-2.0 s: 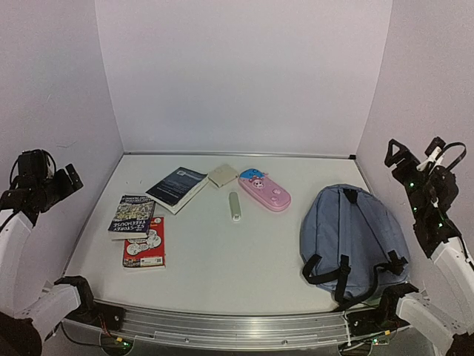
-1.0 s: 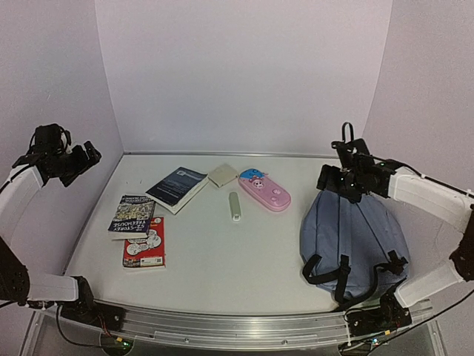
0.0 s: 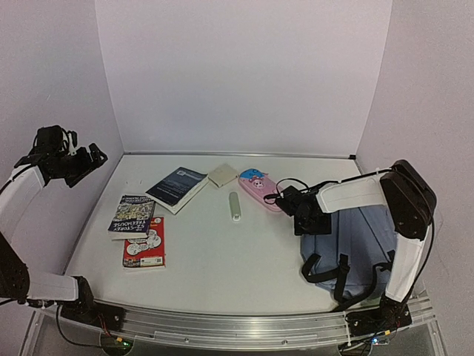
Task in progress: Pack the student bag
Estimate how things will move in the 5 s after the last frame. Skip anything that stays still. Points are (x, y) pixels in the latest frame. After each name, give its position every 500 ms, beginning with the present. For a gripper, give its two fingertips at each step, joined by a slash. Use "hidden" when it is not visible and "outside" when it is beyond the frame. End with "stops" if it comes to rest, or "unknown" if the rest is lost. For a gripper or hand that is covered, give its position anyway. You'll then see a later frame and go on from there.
blue-grey backpack: (353, 244) (346, 240) (313, 208) (281, 193) (280, 202) (284, 215) (287, 224) (287, 224) (287, 224) (286, 224) (267, 229)
robot's left gripper: (85, 173)/(106, 158) (87, 175)/(107, 160) (88, 175)/(108, 160) (91, 179)/(111, 164) (93, 182)/(113, 167) (94, 182)/(113, 167) (94, 181)/(114, 166) (94, 181)/(114, 166) (94, 182)/(114, 167) (95, 182)/(115, 167) (98, 180)/(117, 165)
robot's right gripper: (306, 227)/(326, 227) (311, 211)/(311, 211) (300, 165)/(300, 165) (292, 138)/(292, 139) (321, 173)/(324, 176) (338, 162)/(361, 174) (295, 168)/(314, 174) (252, 180)/(269, 183) (256, 189)/(261, 189) (265, 175)/(265, 175) (222, 213)/(222, 213)

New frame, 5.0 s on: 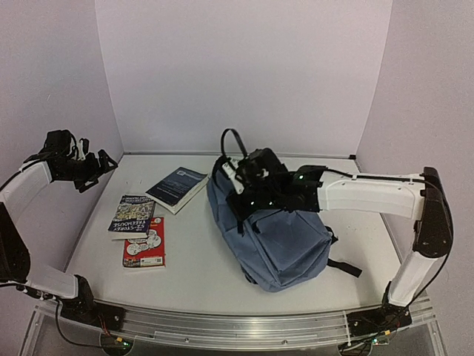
blue-grey backpack: (268, 227) (256, 251) (256, 251) (256, 251) (256, 248) (259, 237) (260, 231) stops
robot's left gripper: (98, 180)/(117, 165) (100, 179)/(118, 165) (108, 178)/(127, 166) (116, 180)/(136, 170) (118, 181)/(137, 172) (127, 181)/(147, 174) (168, 206)/(191, 208) (238, 241)/(258, 252) (259, 255)/(271, 261) (256, 266)/(267, 273) (253, 268)/(265, 277)
robot's right gripper: (230, 199)/(230, 199) (210, 223)/(238, 208) (293, 221)/(321, 228) (317, 238)/(336, 249) (325, 249)/(325, 249) (322, 208)/(322, 208) (311, 195)/(334, 205) (318, 231)/(340, 243) stops

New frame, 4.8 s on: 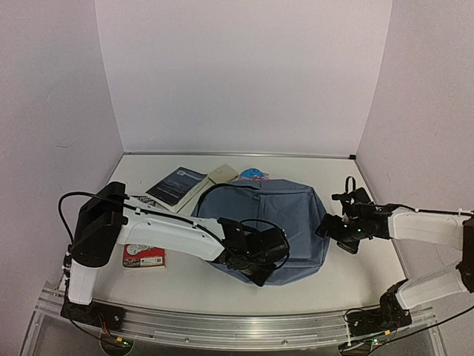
robot's left gripper: (254, 267)/(266, 276) (250, 268)/(257, 273) (249, 263)/(249, 263) (248, 261)/(248, 261) (249, 259)/(250, 259) (244, 260)/(244, 260) (243, 260)/(243, 260) (238, 259)/(238, 259) (233, 256)/(233, 256) (217, 245)/(217, 245) (191, 225)/(191, 225)
robot's right gripper: (317, 231)/(339, 244) (317, 231)/(339, 244) (317, 231)/(339, 243) (320, 222)/(342, 233) (293, 215)/(309, 215) (255, 264)/(265, 258) (253, 267)/(258, 263) (257, 262)/(257, 262) (261, 260)/(261, 260) stops

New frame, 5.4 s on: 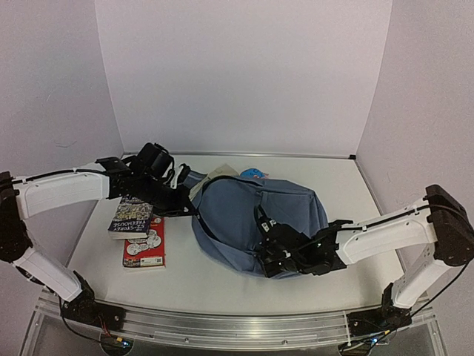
blue-grey backpack: (259, 225) (261, 227) (262, 228) (260, 228) (258, 233) (255, 239) (253, 249) (253, 259) stops
robot's left gripper: (195, 212)/(195, 212) (207, 210)/(208, 210) (207, 212)/(207, 212) (207, 213)/(207, 213) (197, 206)/(197, 206) (194, 204)/(194, 204) (189, 200)/(189, 200) (194, 206)/(194, 206) (196, 210)/(198, 209) (200, 207)/(205, 207) (178, 208)/(192, 207)
robot's right gripper: (260, 258)/(268, 254) (236, 235)/(259, 229) (210, 233)/(225, 229) (213, 231)/(214, 230) (208, 242)/(208, 242) (207, 249)/(207, 249) (200, 269)/(200, 269) (193, 279)/(206, 271) (215, 225)/(232, 222) (221, 220)/(239, 219) (205, 223)/(221, 221)

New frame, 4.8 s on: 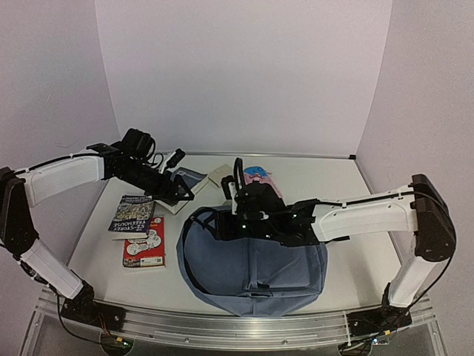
robot's left gripper: (180, 198)/(193, 198) (181, 226)/(195, 223) (185, 229)/(191, 228) (188, 228)/(188, 228) (188, 228)/(189, 228) (189, 227)/(189, 227) (189, 227)/(189, 227) (188, 227)/(188, 227) stops
robot's right gripper: (207, 222)/(223, 220) (202, 228)/(216, 225) (200, 230)/(212, 227) (205, 228)/(205, 228) (211, 220)/(211, 220) (218, 213)/(218, 213) (233, 210)/(233, 210) (238, 221)/(238, 221) (243, 226)/(243, 226) (253, 220)/(253, 220) (262, 220)/(262, 220)

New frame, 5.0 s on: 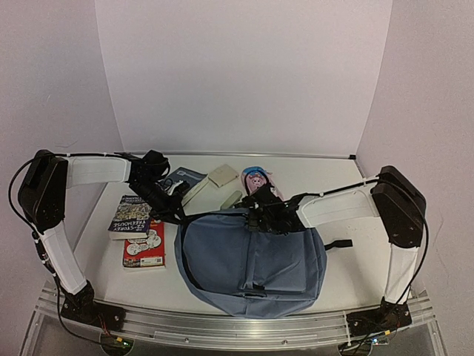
robot's right gripper: (262, 219)/(262, 219) (266, 224)/(266, 224) (264, 207)/(266, 207) (253, 206)/(266, 206) (228, 215)/(248, 216) (191, 239)/(206, 241) (184, 253)/(192, 254) (189, 258)/(190, 258) (198, 256)/(198, 256) (222, 251)/(222, 251) (275, 243)/(275, 243)

